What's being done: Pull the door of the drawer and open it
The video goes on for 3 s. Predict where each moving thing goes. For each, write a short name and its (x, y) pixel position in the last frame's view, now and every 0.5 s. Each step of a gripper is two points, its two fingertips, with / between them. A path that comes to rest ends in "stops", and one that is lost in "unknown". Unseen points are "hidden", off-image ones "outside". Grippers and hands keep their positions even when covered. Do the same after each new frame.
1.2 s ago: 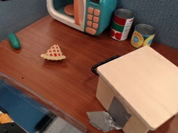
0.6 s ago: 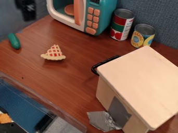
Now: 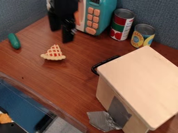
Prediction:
wooden drawer with red front: (133, 86) (133, 86) (133, 86) (133, 86) (131, 83) (121, 74) (113, 66)
black robot gripper: (56, 30)/(68, 42) (76, 43)/(90, 55) (89, 56)/(104, 68) (94, 63)/(107, 73) (93, 64)/(102, 72) (85, 57)/(92, 62) (78, 48)/(84, 54)

